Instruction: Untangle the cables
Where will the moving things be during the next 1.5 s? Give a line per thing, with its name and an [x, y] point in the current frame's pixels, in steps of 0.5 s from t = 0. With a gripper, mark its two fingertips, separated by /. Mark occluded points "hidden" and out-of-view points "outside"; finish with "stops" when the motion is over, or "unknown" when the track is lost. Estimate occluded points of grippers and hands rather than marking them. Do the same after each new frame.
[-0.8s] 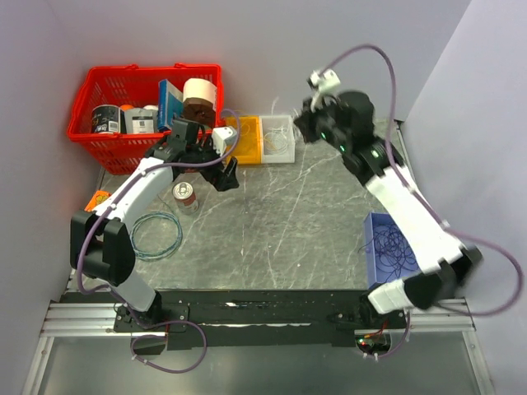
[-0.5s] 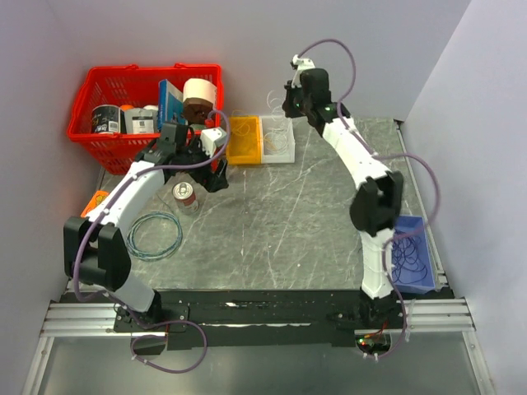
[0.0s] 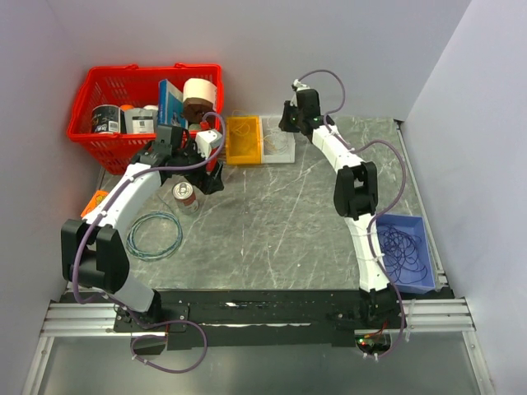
robot's left gripper: [207, 172]/[224, 187] [206, 174]/[223, 189] [178, 163]/[200, 174] [146, 189]/[172, 192]
robot's right gripper: [277, 126]/[282, 126] [273, 114]/[296, 112] [305, 149]/[332, 144] [328, 196]/[355, 197]

